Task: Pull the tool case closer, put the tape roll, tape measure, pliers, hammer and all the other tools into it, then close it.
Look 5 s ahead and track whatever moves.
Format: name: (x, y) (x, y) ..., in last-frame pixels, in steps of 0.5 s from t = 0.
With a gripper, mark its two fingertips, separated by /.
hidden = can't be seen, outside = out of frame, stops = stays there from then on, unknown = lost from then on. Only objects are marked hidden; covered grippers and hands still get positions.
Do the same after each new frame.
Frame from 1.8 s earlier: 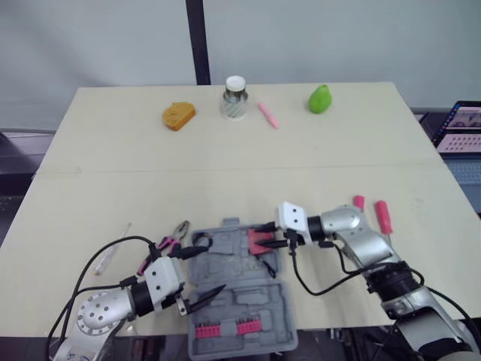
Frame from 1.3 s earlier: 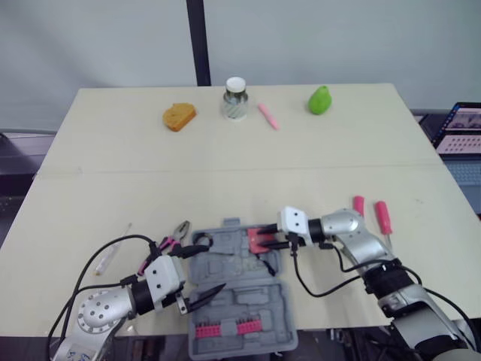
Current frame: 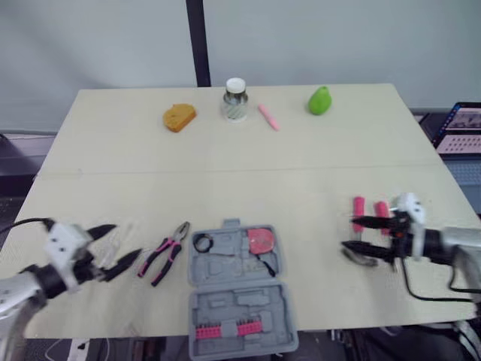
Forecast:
pink and black pliers: (165, 254) (163, 255) (162, 256) (161, 256) (164, 255) (164, 255) (164, 255) (165, 254) (163, 254) (162, 253) (153, 256)
left gripper: (117, 226)/(143, 249) (35, 244)/(68, 259) (18, 247)/(53, 260) (50, 240)/(80, 259) (137, 239)/(161, 262) (154, 240)/(177, 260) (160, 238)/(183, 256) (162, 237)/(184, 252) (162, 238)/(182, 250) (162, 239)/(179, 247) (155, 243)/(168, 253)
right gripper: (349, 220)/(340, 243) (428, 232)/(407, 246) (437, 232)/(415, 244) (398, 217)/(382, 236) (281, 199)/(282, 237) (258, 191)/(261, 232) (254, 190)/(257, 231) (253, 191)/(256, 231) (252, 190)/(255, 231) (251, 190)/(254, 230) (252, 185)/(253, 225)

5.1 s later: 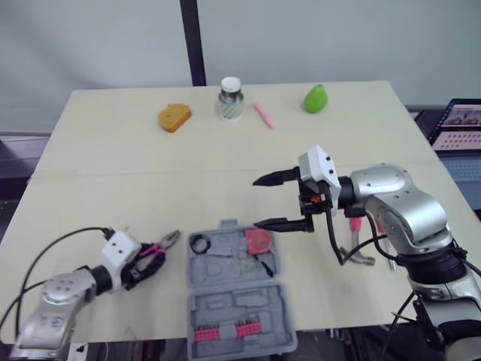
pink and black pliers: (150, 256) (180, 226) (200, 228) (206, 226) (207, 226) (207, 226) (222, 234) (234, 251) (231, 260) (229, 260) (227, 262)
left gripper: (153, 244)/(165, 254) (188, 215)/(193, 232) (209, 218)/(213, 233) (215, 215)/(219, 232) (216, 214)/(219, 232) (216, 214)/(219, 232) (186, 233)/(194, 271) (150, 269)/(162, 310) (149, 278)/(163, 319) (150, 276)/(166, 316) (152, 274)/(168, 314)
right gripper: (252, 184)/(253, 224) (222, 190)/(226, 227) (221, 206)/(225, 227) (222, 213)/(225, 228) (222, 214)/(225, 228) (223, 214)/(225, 227) (239, 223)/(241, 235) (253, 240)/(254, 252) (249, 251)/(251, 261) (245, 252)/(247, 262) (243, 254)/(245, 263)

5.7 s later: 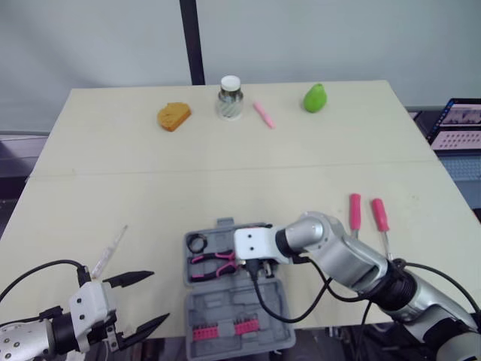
left gripper: (155, 272)/(171, 313) (154, 273)/(170, 313) (154, 274)/(170, 314) (156, 270)/(172, 309) (158, 269)/(173, 309) (158, 269)/(174, 308) (158, 268)/(174, 307) (159, 269)/(175, 308) (161, 269)/(177, 307) (162, 266)/(178, 304) (159, 256)/(176, 291)
right gripper: (240, 256)/(241, 265) (238, 256)/(239, 266) (236, 257)/(237, 267) (212, 236)/(221, 257) (210, 247)/(213, 255) (212, 254)/(213, 258) (211, 256)/(212, 259) (210, 256)/(212, 259) (211, 256)/(213, 260) (212, 257)/(214, 261) (225, 241)/(226, 245)

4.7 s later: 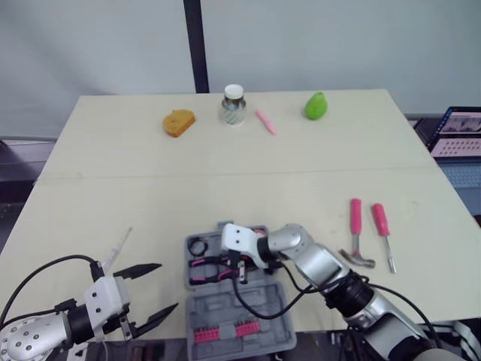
grey tool case: (236, 293) (234, 293) (236, 293) (234, 292) (235, 292) (235, 292) (235, 291) (238, 290) (240, 276) (242, 264) (243, 256)
pink tape measure: (255, 242) (253, 241) (254, 241) (253, 241) (253, 241) (254, 241) (254, 240) (258, 239) (262, 229) (266, 221) (268, 215)
black tape roll: (198, 247) (195, 247) (196, 247) (195, 247) (195, 246) (195, 246) (196, 245) (200, 242) (205, 230) (211, 219) (214, 212)
pink and black pliers: (223, 269) (221, 269) (222, 269) (220, 269) (221, 269) (221, 269) (221, 268) (225, 265) (228, 253) (233, 241) (235, 234)
clear tester screwdriver: (113, 253) (110, 254) (110, 254) (108, 255) (109, 254) (110, 253) (110, 253) (114, 250) (119, 247) stops
left gripper: (162, 265)/(179, 302) (156, 250)/(174, 284) (73, 242)/(104, 259) (29, 255)/(66, 264) (81, 245)/(111, 263) (159, 267)/(162, 272) (184, 285)/(185, 288) (194, 283)/(196, 286) (199, 269)/(201, 272) (203, 255)/(205, 258) (206, 247)/(207, 250)
right gripper: (213, 257)/(214, 261) (234, 231)/(234, 234) (346, 211)/(341, 219) (417, 232)/(395, 240) (384, 225)/(366, 242) (313, 252)/(313, 256) (284, 268)/(284, 271) (275, 274)/(275, 276) (276, 264)/(276, 267) (278, 255)/(278, 257) (279, 249)/(279, 251)

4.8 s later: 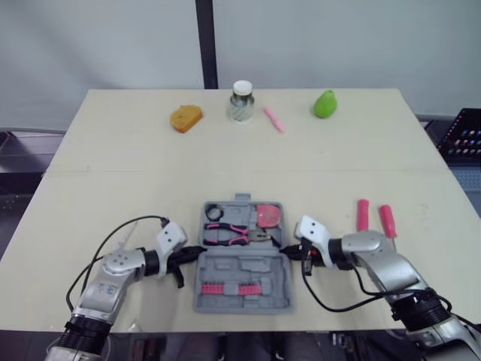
clear tester screwdriver: (120, 246) (120, 246) (118, 248) (115, 249) (116, 249) (113, 251) stops
left gripper: (206, 247)/(207, 250) (206, 247)/(207, 250) (200, 246)/(202, 249) (195, 244)/(196, 247) (131, 233)/(143, 242) (40, 243)/(72, 251) (23, 252)/(59, 258) (64, 247)/(96, 257) (94, 244)/(123, 256) (92, 247)/(122, 256) (102, 243)/(130, 251)
right gripper: (279, 250)/(279, 252) (279, 248)/(279, 250) (281, 248)/(281, 250) (283, 247)/(283, 249) (346, 229)/(344, 232) (427, 229)/(407, 235) (438, 221)/(414, 230) (336, 200)/(328, 225) (257, 186)/(262, 225) (252, 187)/(256, 226) (250, 186)/(255, 226)

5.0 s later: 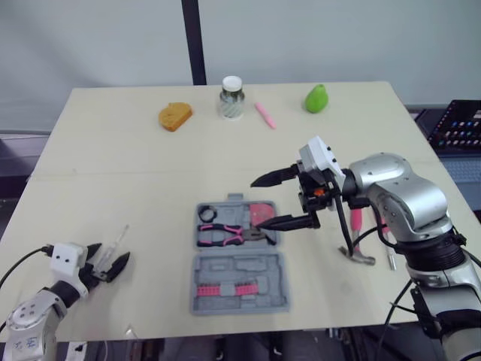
pink tape measure: (262, 214) (262, 214) (261, 214) (260, 215) (260, 215) (261, 214) (263, 214) (266, 214) (269, 214) stops
black tape roll: (207, 214) (207, 213) (206, 213) (205, 214) (206, 214) (207, 214) (209, 213) (212, 211) (214, 210) stops
clear tester screwdriver: (110, 252) (110, 251) (109, 252) (109, 253) (123, 249) (147, 243) (176, 244) (207, 247) (238, 250) stops
left gripper: (102, 243)/(130, 251) (104, 241)/(132, 250) (109, 243)/(127, 249) (111, 245)/(121, 248) (132, 243)/(136, 246) (165, 239)/(167, 243) (189, 242)/(190, 247) (211, 246)/(212, 252) (233, 251)/(234, 256) (237, 253)/(238, 258) (240, 254)/(242, 259)
right gripper: (250, 186)/(255, 226) (249, 184)/(254, 226) (249, 184)/(254, 226) (249, 184)/(254, 226) (267, 195)/(271, 235) (296, 212)/(299, 250) (303, 218)/(305, 257) (305, 222)/(305, 261) (307, 226)/(305, 265) stops

